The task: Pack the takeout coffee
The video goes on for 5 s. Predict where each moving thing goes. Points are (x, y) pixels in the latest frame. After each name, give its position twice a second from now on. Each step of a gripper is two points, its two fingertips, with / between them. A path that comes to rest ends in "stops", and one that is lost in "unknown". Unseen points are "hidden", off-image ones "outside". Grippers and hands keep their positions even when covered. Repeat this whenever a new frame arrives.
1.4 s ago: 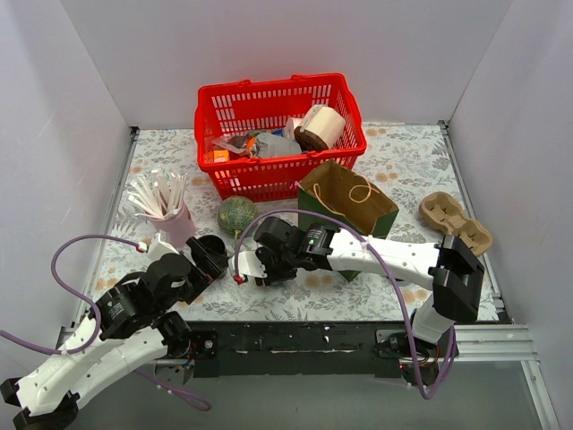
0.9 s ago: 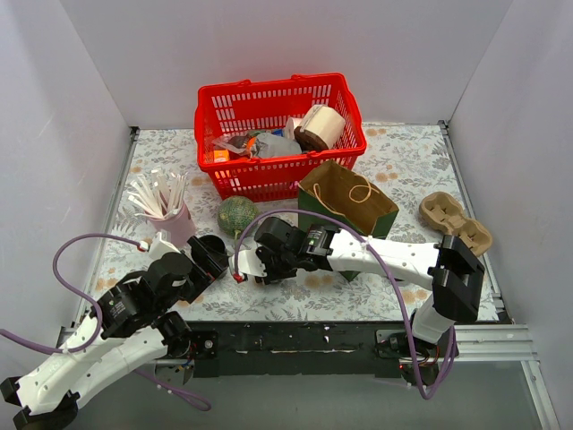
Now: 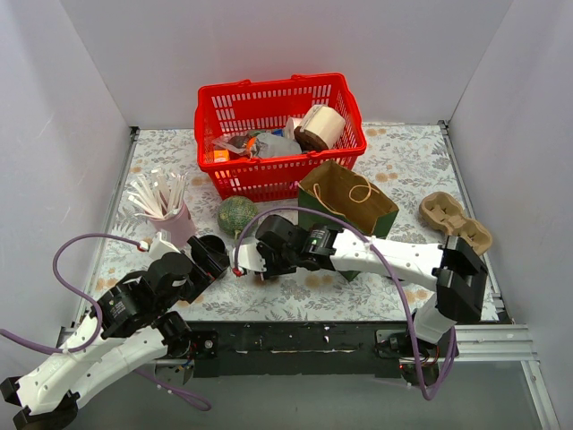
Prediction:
robot's left gripper: (210, 279)/(231, 258) (210, 278)/(231, 257) (214, 266)/(235, 246) (220, 261)/(242, 242) (220, 260)/(243, 242) (222, 258)/(246, 241) (222, 258)/(246, 241) (222, 259)/(246, 242) stops
robot's right gripper: (272, 264)/(272, 264) (275, 254)/(275, 254) (275, 205)/(275, 205) (309, 160)/(309, 160) (329, 175)/(329, 174) (335, 186)/(335, 186) (331, 192)/(331, 192) (333, 206)/(333, 206) (331, 213)/(331, 213) stops

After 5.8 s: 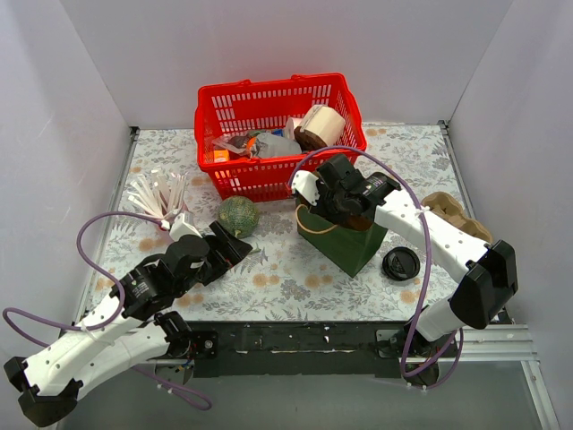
white wrapped straw: (165, 199) (165, 199) (165, 199) (165, 199) (165, 199) (165, 199) (165, 199) hidden (165, 199) (164, 196) (161, 180)
robot's left gripper: (226, 263)/(250, 246) (228, 263)/(252, 246) (233, 262)/(257, 245) (235, 261)/(259, 244) (236, 260)/(261, 244) (236, 260)/(261, 244) (227, 224)/(256, 208) (182, 180)/(212, 160) (173, 173)/(194, 159) (182, 174)/(192, 170) (176, 163)/(177, 163)
robot's right gripper: (328, 216)/(329, 211) (328, 216)/(331, 210) (328, 217)/(333, 205) (327, 214)/(334, 198) (325, 203)/(335, 184) (323, 177)/(343, 152) (348, 174)/(382, 154) (387, 174)/(427, 169) (394, 180)/(434, 177) stops

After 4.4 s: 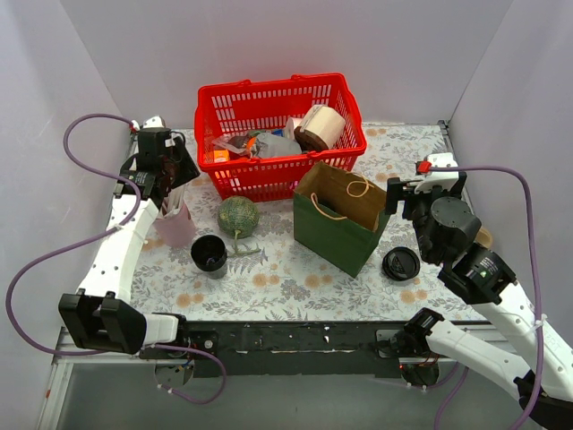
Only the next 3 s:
white wrapped straw: (165, 199) (162, 182) (159, 166) (254, 123) (303, 155) (336, 184) (363, 209)
robot's left gripper: (181, 175)/(193, 169) (179, 166)/(180, 165) (146, 118)/(148, 117) (228, 87)/(229, 87) (290, 119)/(290, 119) (328, 141)/(329, 141) (367, 186)/(379, 187)
robot's right gripper: (393, 182)/(433, 178) (394, 180)/(434, 176) (396, 181)/(436, 177) (408, 177)/(449, 177) stops

